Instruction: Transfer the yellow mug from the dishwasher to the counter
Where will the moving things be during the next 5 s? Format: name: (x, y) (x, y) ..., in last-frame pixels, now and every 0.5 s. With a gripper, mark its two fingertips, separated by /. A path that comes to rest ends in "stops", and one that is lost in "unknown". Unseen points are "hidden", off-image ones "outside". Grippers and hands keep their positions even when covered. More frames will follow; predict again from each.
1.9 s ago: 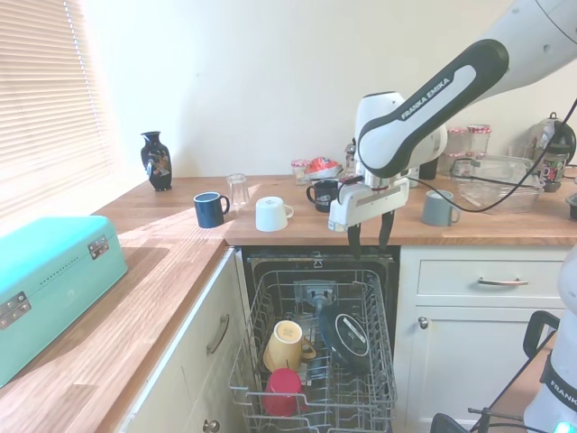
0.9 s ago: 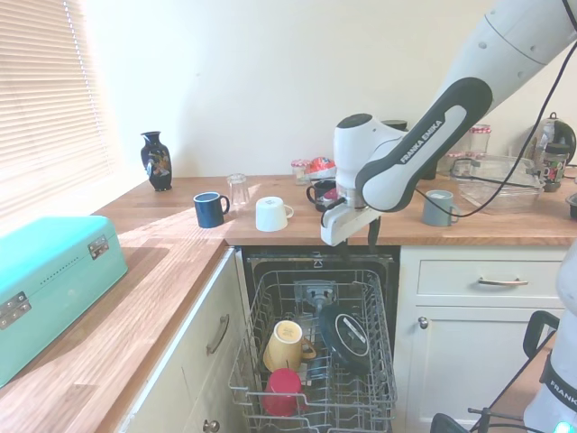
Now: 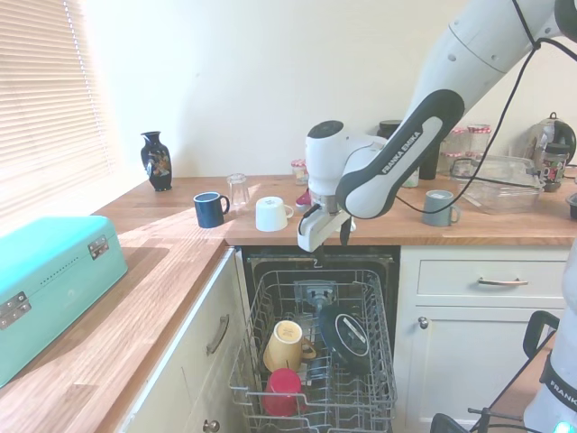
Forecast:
robot gripper: (322, 267)/(343, 250) (308, 289)/(327, 268) (301, 320)/(311, 299) (306, 330)/(315, 308) (302, 341)/(310, 318) (298, 352)/(306, 329) (294, 363)/(302, 339) (294, 366)/(302, 342) (295, 369)/(304, 344) stops

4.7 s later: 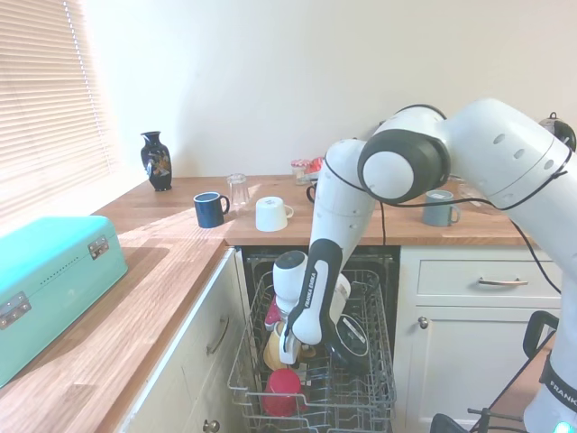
yellow mug: (288, 347) (287, 348) (286, 348) (285, 347) (284, 339) (282, 319) (280, 288) (281, 254) (286, 231) (298, 226) (310, 222)
robot gripper: (296, 369)/(306, 345) (299, 365)/(306, 349) (302, 362)/(305, 352) (301, 361)/(305, 352) (300, 352)/(304, 343) (300, 332)/(304, 323) (298, 302)/(302, 294) (299, 268)/(302, 261) (304, 246)/(307, 240) (315, 241)/(318, 236) (326, 236)/(329, 232)

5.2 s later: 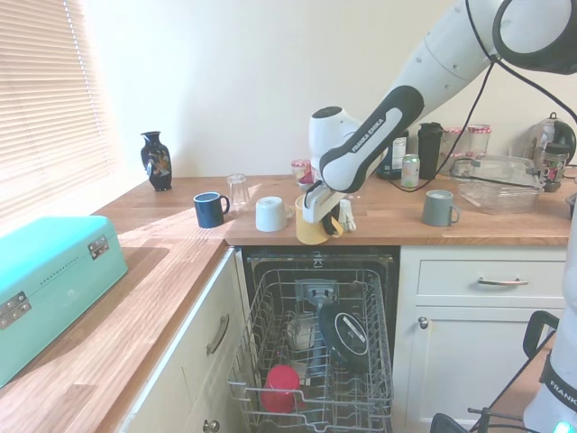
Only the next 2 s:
yellow mug: (315, 220) (313, 216) (311, 211) stops
robot gripper: (330, 235)/(334, 230) (326, 231)/(331, 227) (325, 226)/(330, 223) (324, 226)/(332, 221) (316, 216)/(336, 207)

